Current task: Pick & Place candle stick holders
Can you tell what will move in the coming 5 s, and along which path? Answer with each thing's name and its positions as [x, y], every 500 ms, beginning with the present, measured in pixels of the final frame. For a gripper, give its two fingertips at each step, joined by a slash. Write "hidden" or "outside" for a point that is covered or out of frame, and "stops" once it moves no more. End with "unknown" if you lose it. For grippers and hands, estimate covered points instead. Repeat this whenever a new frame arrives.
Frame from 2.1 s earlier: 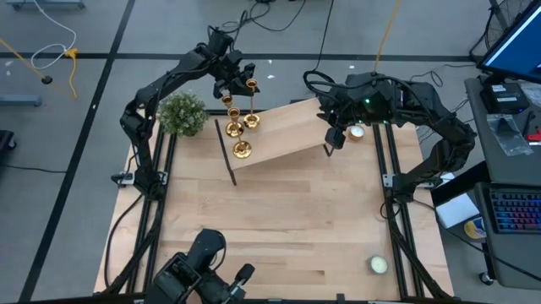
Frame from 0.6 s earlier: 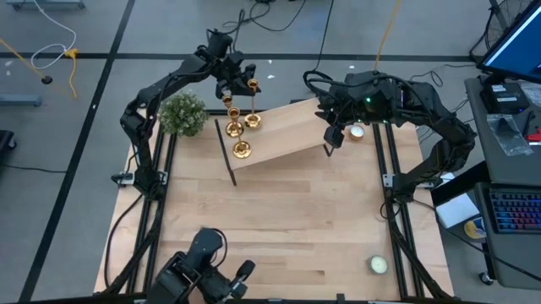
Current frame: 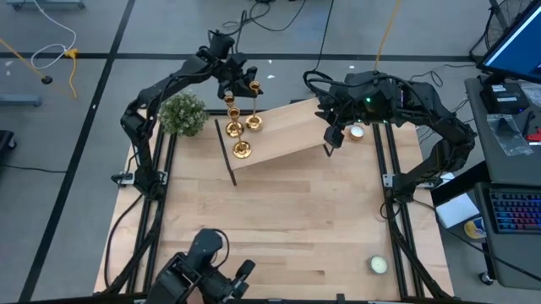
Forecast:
robot's left gripper: [261, 95]/[257, 97] [258, 90]/[252, 93] [258, 89]/[252, 91] [257, 88]/[252, 90] [254, 85]/[249, 88] [253, 70]/[247, 74] [242, 58]/[235, 63] [243, 54]/[237, 59] [252, 46]/[247, 51] [236, 29]/[235, 35] [222, 49]/[225, 57]
robot's right gripper: [315, 112]/[317, 107] [315, 112]/[317, 107] [314, 111]/[316, 106] [314, 111]/[316, 106] [314, 111]/[316, 106] [312, 109]/[314, 104] [288, 90]/[290, 85] [276, 93]/[280, 85] [265, 98]/[269, 86] [259, 100]/[262, 89] [254, 98]/[257, 87]

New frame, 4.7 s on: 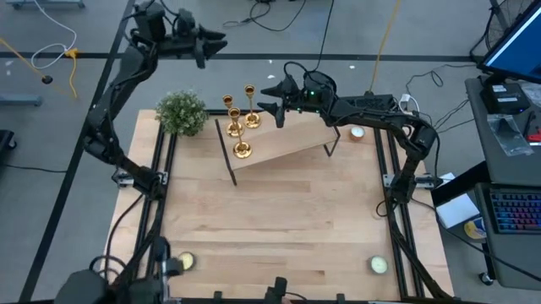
tall gold candlestick holder: [251, 109] [251, 109] [251, 109] [251, 109] [251, 109] [251, 108] [252, 107] [251, 110] [249, 113] [248, 116] [247, 120]
robot's left gripper: [226, 37]/[229, 43] [222, 57]/[224, 64] [217, 76]/[218, 80] [207, 96]/[208, 100] [204, 101]/[205, 105] stops
robot's right gripper: [258, 100]/[261, 89] [252, 99]/[255, 88] [251, 100]/[255, 89] [251, 98]/[255, 88] [249, 102]/[253, 92] [245, 103]/[248, 95] [247, 100]/[250, 94] [249, 100]/[249, 98] [246, 105]/[246, 105] [246, 111]/[246, 110] [243, 118]/[243, 118]

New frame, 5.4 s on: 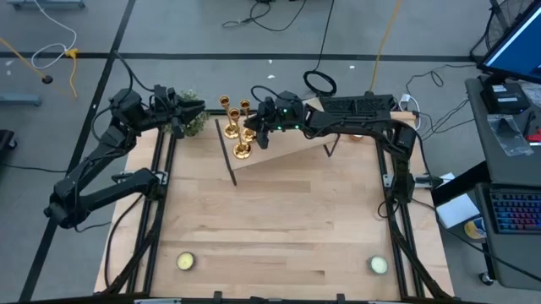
robot's right gripper: [244, 122]/[245, 119] [244, 124]/[247, 114] [253, 127]/[257, 113] [297, 128]/[304, 113] [333, 121]/[346, 111] [352, 122]/[368, 119] [351, 119]/[366, 116] [345, 119]/[365, 113] [348, 111]/[368, 112] [350, 120]/[367, 128] [349, 116]/[366, 123]

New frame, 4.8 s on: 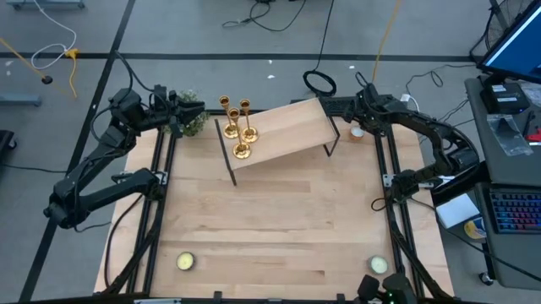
robot's right gripper: [349, 117]/[366, 125] [347, 111]/[363, 119] [348, 100]/[362, 111] [359, 96]/[376, 108] [357, 118]/[373, 128] [353, 124]/[369, 133] [349, 124]/[364, 134] [347, 118]/[362, 127] [344, 115]/[360, 122] [344, 120]/[360, 127] [344, 125]/[360, 132]

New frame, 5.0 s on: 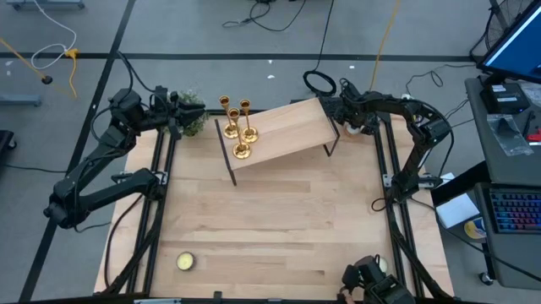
white candle in copper cup: [353, 128] [353, 127] [356, 120] [359, 112] [348, 106] [333, 100] [318, 95] [309, 104] [307, 108] stops
robot's right gripper: [344, 125]/[360, 132] [347, 126]/[359, 131] [349, 124]/[361, 130] [356, 105]/[368, 113] [338, 83]/[348, 90] [319, 71]/[329, 72] [300, 84]/[313, 80] [297, 106]/[309, 100] [301, 108]/[314, 102] [300, 108]/[313, 101] [298, 106]/[312, 98]

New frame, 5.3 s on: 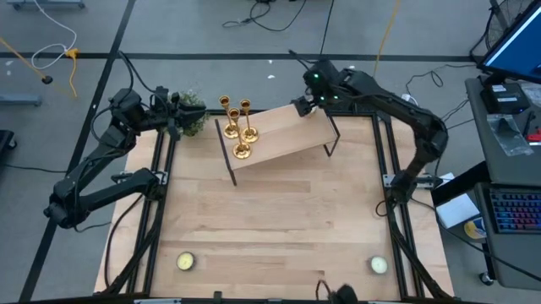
pale green candle: [377, 265] [377, 265] [377, 265] [377, 265] [377, 265] [377, 265] [377, 265] [380, 265] [382, 264] [385, 266] [389, 269]
robot's right gripper: [298, 105]/[312, 98] [329, 164]/[345, 157] [356, 208]/[373, 200] [364, 254]/[377, 244] [375, 263]/[391, 254] [373, 265]/[388, 257] [373, 265]/[388, 258] [372, 269]/[386, 261] [375, 272]/[389, 263] [377, 270]/[390, 262] [380, 270]/[388, 264]

